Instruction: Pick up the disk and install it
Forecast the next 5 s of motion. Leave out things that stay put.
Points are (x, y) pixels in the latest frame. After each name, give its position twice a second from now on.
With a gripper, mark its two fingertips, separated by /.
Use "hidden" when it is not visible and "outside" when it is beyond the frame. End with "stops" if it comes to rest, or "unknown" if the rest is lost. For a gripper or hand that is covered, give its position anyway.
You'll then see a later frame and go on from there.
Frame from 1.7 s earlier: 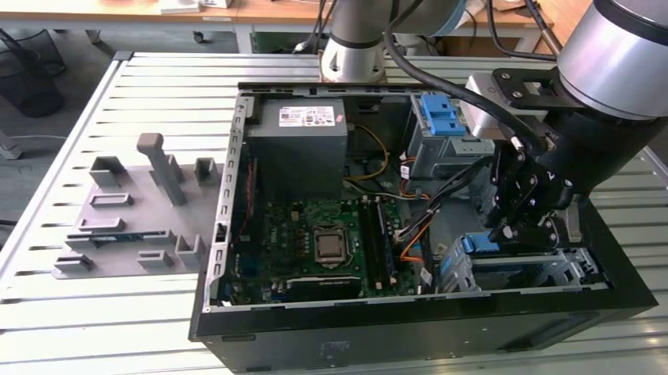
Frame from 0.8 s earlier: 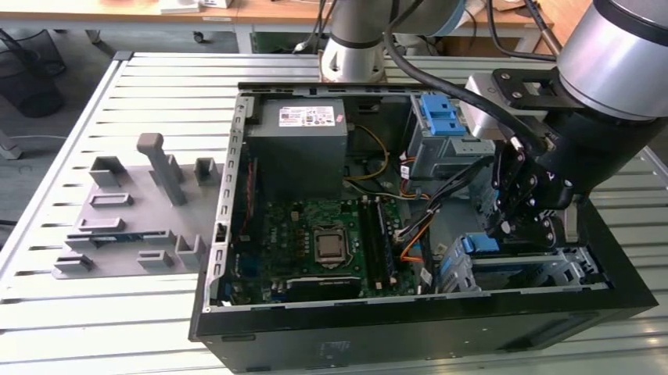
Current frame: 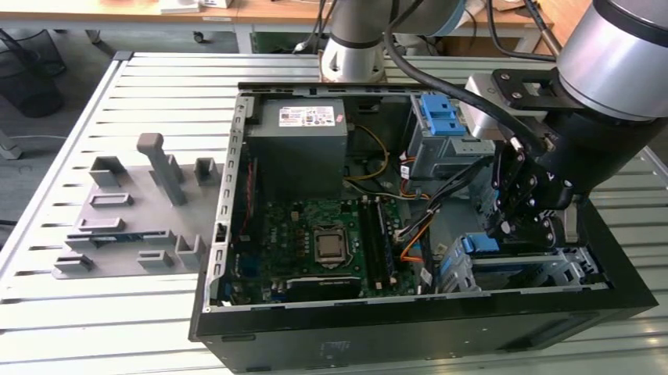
gripper: (496, 232)/(496, 233) (496, 233)/(496, 233) (507, 232)/(507, 233) (528, 231)/(528, 232) (541, 231)/(542, 231) (543, 227)/(543, 227) (543, 220)/(544, 220) (545, 218)/(546, 218) (547, 214)/(547, 214) (547, 207)/(547, 208) (547, 204)/(547, 204)

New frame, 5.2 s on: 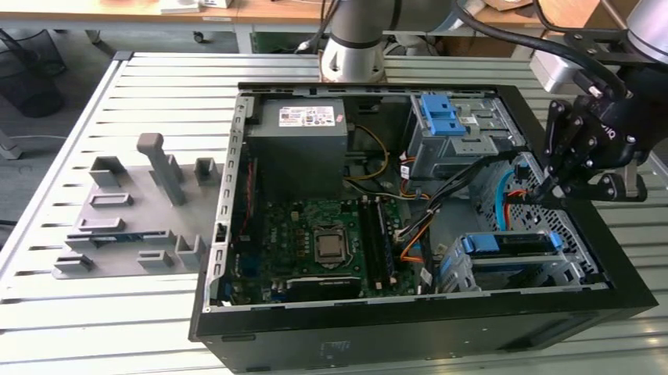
gripper: (545, 200)/(545, 200) (541, 193)/(544, 198) (538, 188)/(545, 202) (535, 188)/(541, 202) (532, 188)/(538, 202) (530, 190)/(536, 204) (532, 195)/(534, 199) (532, 196)/(533, 200) (529, 199)/(531, 203) (532, 208)/(535, 213) (533, 211)/(536, 216)

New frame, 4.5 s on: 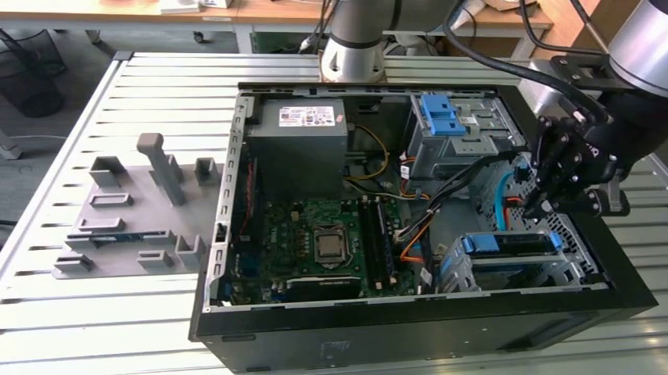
gripper: (532, 208)/(535, 213) (533, 211)/(536, 216) (533, 211)/(536, 216) (534, 212)/(536, 217) (532, 216)/(535, 221) (534, 223)/(537, 229) (533, 226)/(535, 231) (532, 229)/(535, 234) stops

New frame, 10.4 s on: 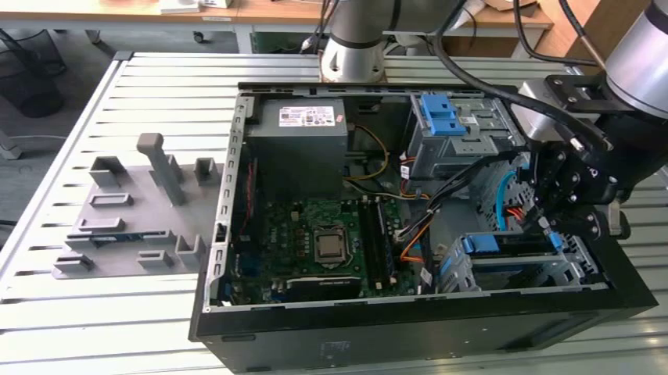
gripper: (532, 228)/(532, 228) (531, 226)/(531, 226) (523, 225)/(523, 226) (527, 219)/(527, 220) (533, 211)/(533, 212) (533, 205)/(534, 206) (530, 200)/(530, 200) (528, 194)/(528, 195) (527, 189)/(528, 189) (525, 182)/(525, 182) (523, 177)/(523, 178)

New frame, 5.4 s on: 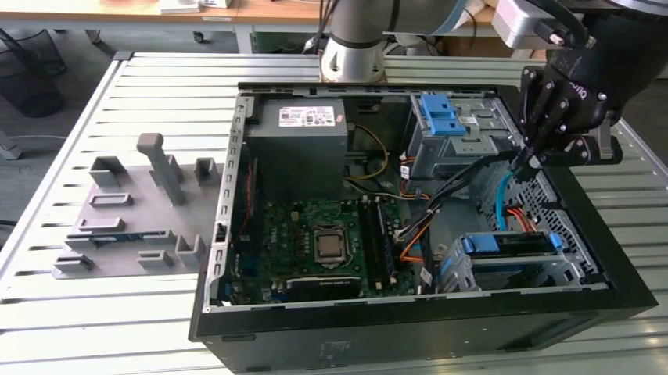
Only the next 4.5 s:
gripper: (522, 173)/(523, 173) (521, 167)/(521, 167) (515, 157)/(520, 166) (515, 157)/(520, 166) (513, 158)/(518, 167) (513, 162)/(518, 171) (512, 167)/(517, 176) (511, 170)/(516, 178) (511, 170)/(513, 174) (506, 163)/(508, 167)

